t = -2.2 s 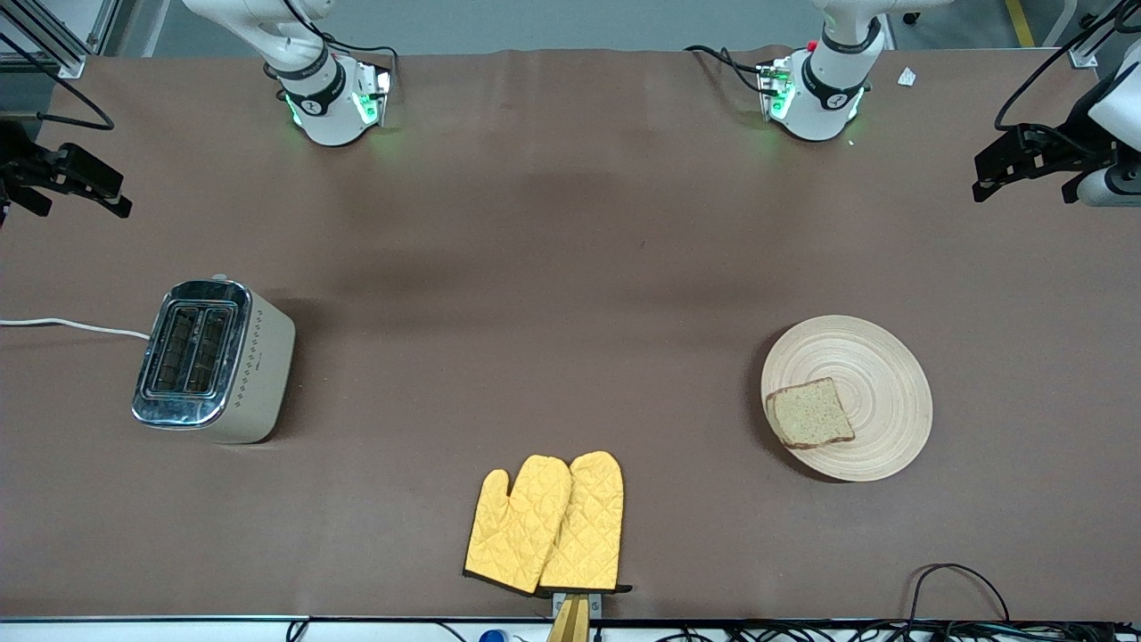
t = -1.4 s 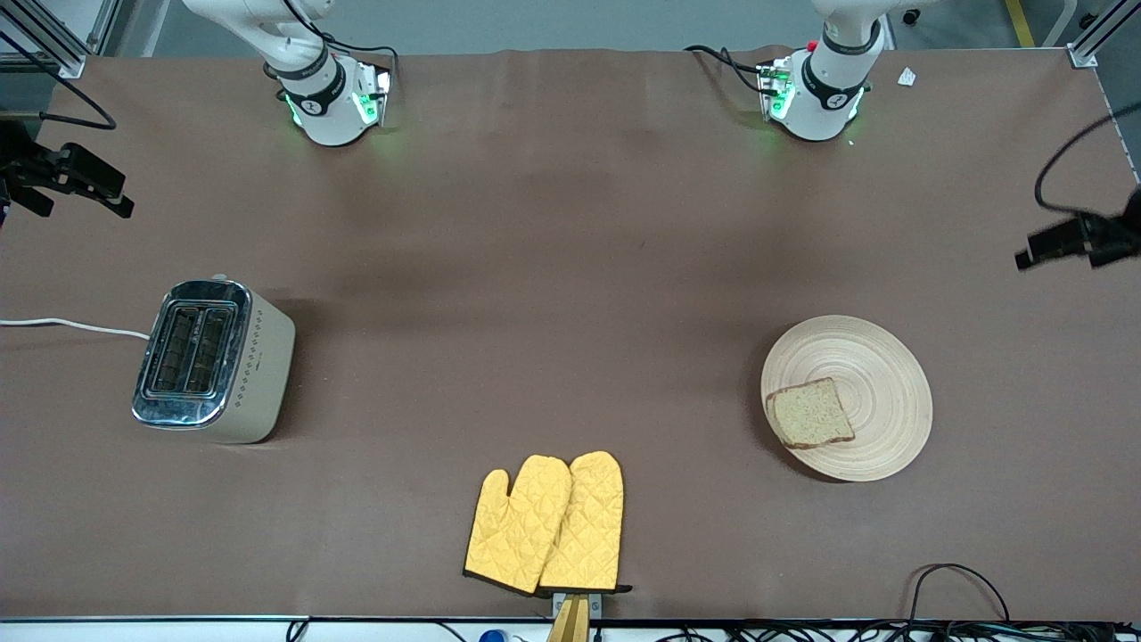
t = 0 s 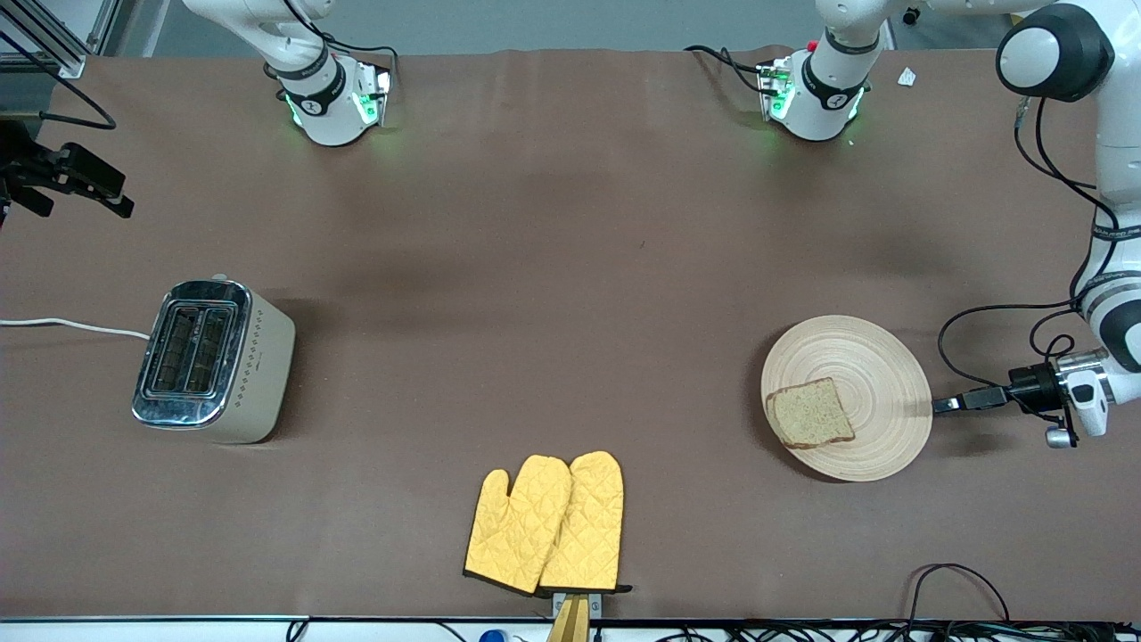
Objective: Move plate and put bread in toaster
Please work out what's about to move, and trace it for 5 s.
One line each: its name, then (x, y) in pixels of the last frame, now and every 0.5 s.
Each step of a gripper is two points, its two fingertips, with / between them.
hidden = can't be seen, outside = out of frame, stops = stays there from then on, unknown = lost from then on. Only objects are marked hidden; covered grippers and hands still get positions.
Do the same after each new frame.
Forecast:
round wooden plate: (847, 398) (847, 398) (844, 397) (819, 387) (753, 360) (657, 352) (567, 356) (519, 362) stops
slice of bread: (809, 414) (809, 414) (806, 413) (779, 400) (709, 367) (611, 354) (524, 361) (478, 372) stops
robot's left gripper: (935, 408)/(942, 407) (922, 407)/(926, 407) (909, 398)/(909, 399) (885, 392)/(885, 393) (823, 378)/(823, 380) (720, 377)/(721, 379) (623, 376)/(625, 378) (579, 372)/(581, 373) (577, 376)/(583, 380) (614, 416)/(637, 419) (690, 445)/(722, 445)
robot's right gripper: (53, 210)/(128, 211) (53, 210)/(128, 211) (53, 210)/(127, 211) (53, 211)/(128, 212) (90, 263)/(158, 264) (180, 334)/(238, 334) (272, 375)/(322, 380) (318, 367)/(367, 370) (369, 356)/(416, 358) (403, 364)/(445, 365) (421, 370)/(451, 371)

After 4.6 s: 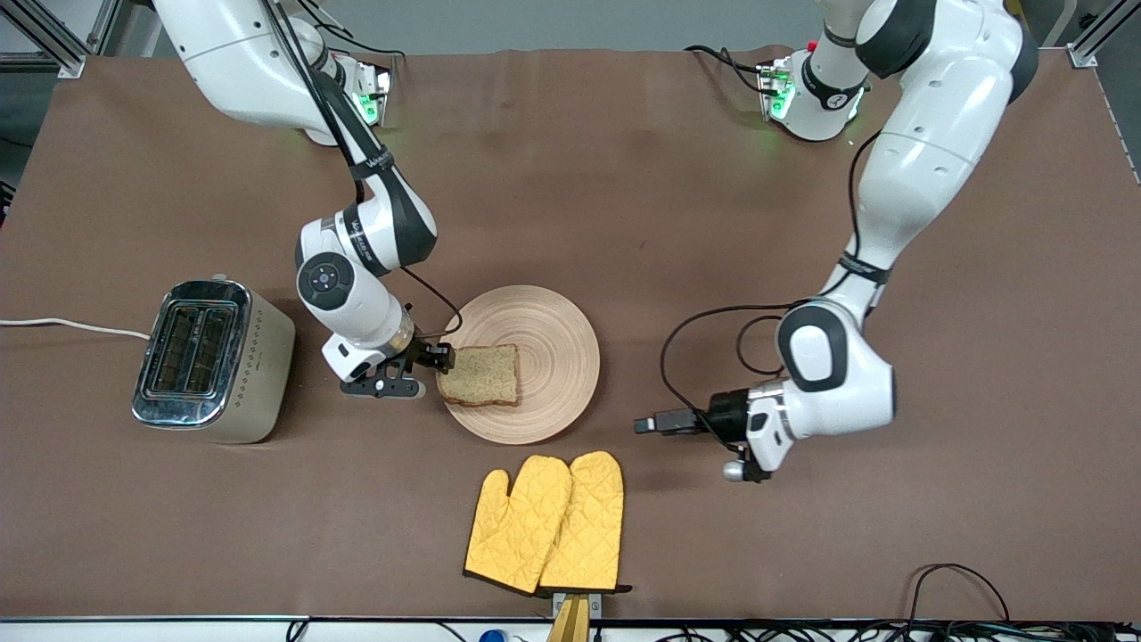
slice of bread: (480, 376) (480, 376) (480, 376) (478, 376) (434, 362) (340, 337) (249, 320) (197, 324) (152, 332) hidden hidden
robot's left gripper: (635, 427)/(660, 429) (703, 448)/(737, 449) (769, 422)/(818, 421) (877, 352)/(939, 348) (985, 233)/(1059, 225) (969, 204)/(1044, 197) (950, 188)/(1031, 182) (970, 189)/(1050, 184) (992, 187)/(1073, 186) (963, 187)/(1042, 190) (952, 203)/(1028, 206)
robot's right gripper: (409, 368)/(444, 369) (425, 371)/(452, 372) (437, 374)/(450, 374) (442, 374)/(444, 374) (396, 355)/(399, 355) (300, 314)/(303, 315) (200, 277)/(204, 278) (147, 290)/(151, 291) (124, 306)/(127, 307) (141, 316)/(144, 317) (142, 319)/(146, 320)

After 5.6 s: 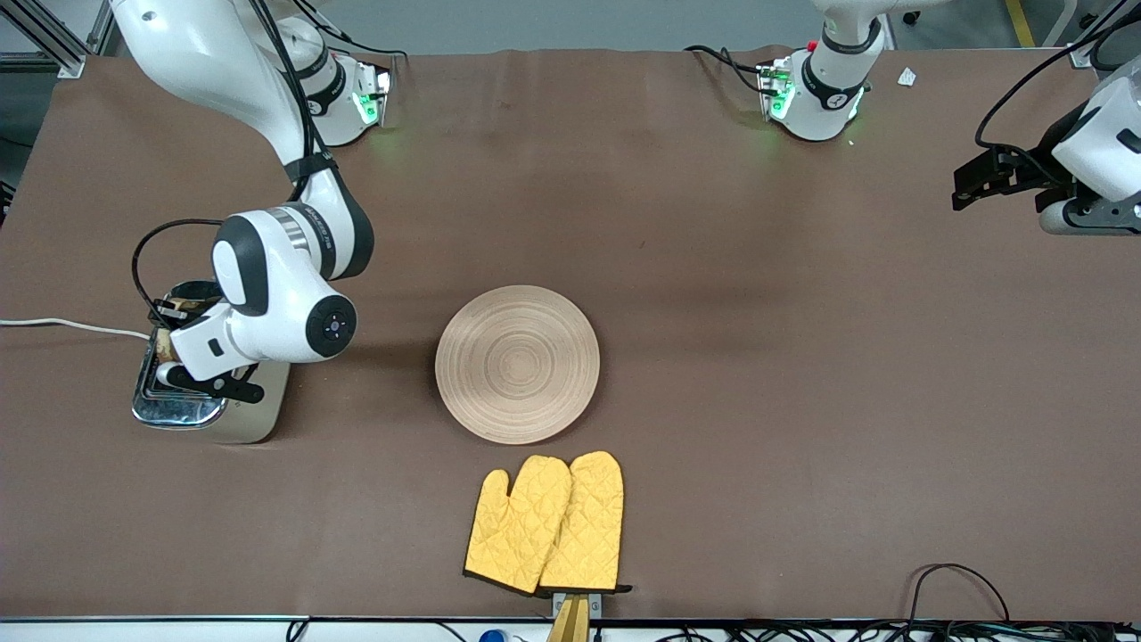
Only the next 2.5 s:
robot's right gripper: (158, 320)/(175, 325) (154, 315)/(217, 334) (143, 308)/(212, 335) (96, 270)/(173, 297) (46, 257)/(122, 268) (36, 246)/(105, 256)

